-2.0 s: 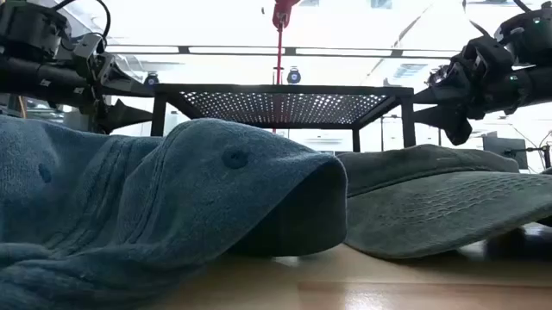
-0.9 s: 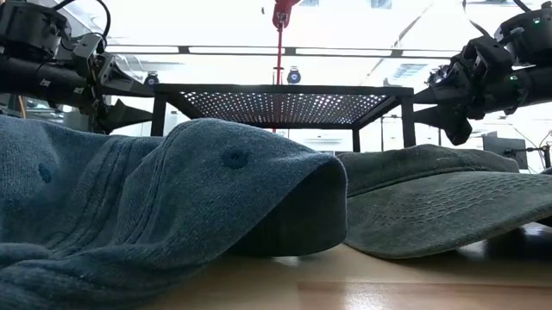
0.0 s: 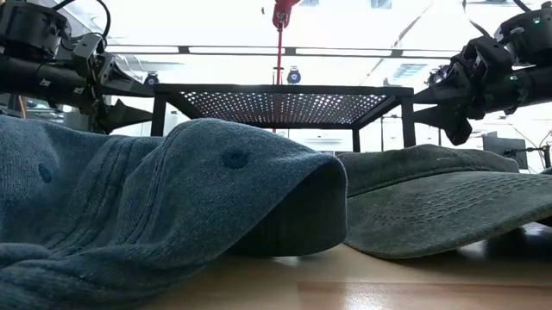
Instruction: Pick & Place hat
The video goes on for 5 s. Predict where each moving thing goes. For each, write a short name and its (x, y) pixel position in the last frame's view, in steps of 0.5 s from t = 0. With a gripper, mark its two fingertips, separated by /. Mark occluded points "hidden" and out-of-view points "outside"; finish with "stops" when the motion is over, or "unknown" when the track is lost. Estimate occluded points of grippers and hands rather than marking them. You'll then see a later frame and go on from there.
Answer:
robot's right gripper: (397, 106)/(395, 120) (397, 106)/(395, 120) (397, 106)/(395, 120) (395, 92)/(393, 109) (390, 76)/(393, 90) (425, 125)/(444, 132) (444, 146)/(466, 149) (462, 161)/(486, 160) (467, 175)/(492, 172) (466, 184)/(490, 181) (476, 172)/(502, 169)

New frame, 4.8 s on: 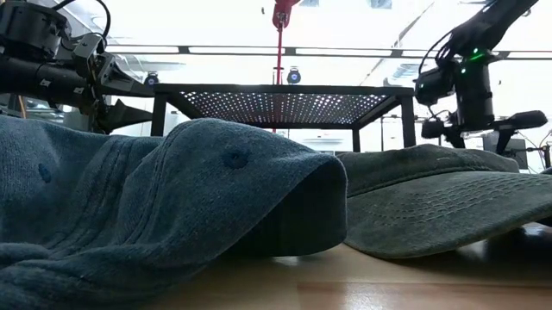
dark navy baseball cap: hidden hidden hidden hidden hidden hidden (511, 168) (488, 118) (458, 66) (446, 52) (433, 39)
robot's right gripper: (462, 171)/(487, 169) (462, 178)/(486, 178) (456, 175)/(479, 176) (450, 184)/(473, 184) (459, 185)/(469, 184) (469, 176)/(470, 176) (468, 142)/(469, 142) (454, 88)/(455, 88) (443, 18)/(443, 18) (435, 6)/(435, 7) (416, 8)/(416, 8)

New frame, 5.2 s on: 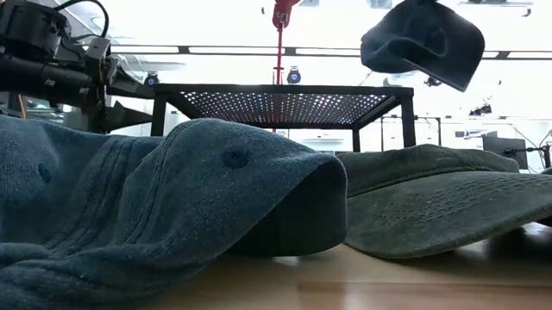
dark navy baseball cap: (424, 41) (376, 19) (359, 4) hidden hidden hidden hidden hidden hidden hidden hidden
robot's left gripper: (157, 108)/(159, 87) (168, 30)/outside outside outside outside outside outside outside outside outside outside
robot's right gripper: (406, 9)/(406, 10) outside outside outside outside outside outside outside outside outside outside

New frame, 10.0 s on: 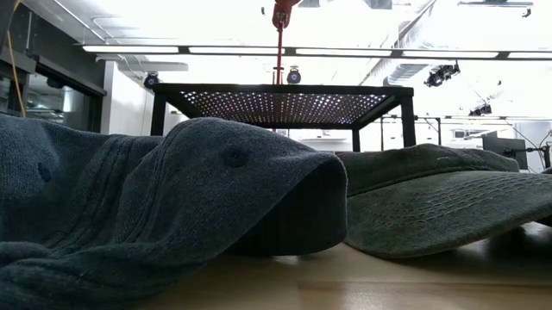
dark navy baseball cap: hidden hidden hidden (365, 9) (362, 11) (358, 13) (354, 16) (354, 16) (352, 17) (293, 22) (259, 31)
robot's right gripper: outside outside outside outside outside outside outside outside outside outside outside/(394, 8)

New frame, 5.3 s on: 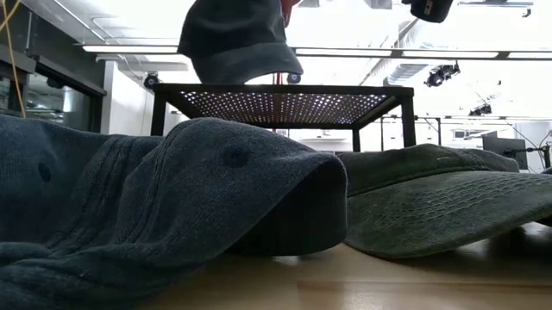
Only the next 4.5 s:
dark navy baseball cap: (239, 36) (252, 30) (230, 19) (214, 16) (219, 41) (222, 49) (234, 60) (244, 70) (244, 72) (246, 76)
robot's left gripper: outside outside outside outside (238, 14)/(238, 13) (237, 29)/(237, 28) (250, 45)/(249, 45) (256, 60)/(255, 59) (254, 65)/(253, 64) (261, 66)/(255, 65)
robot's right gripper: outside/(394, 8) outside/(394, 8) outside/(392, 13) (393, 2)/(391, 16) (392, 4)/(391, 17) stops

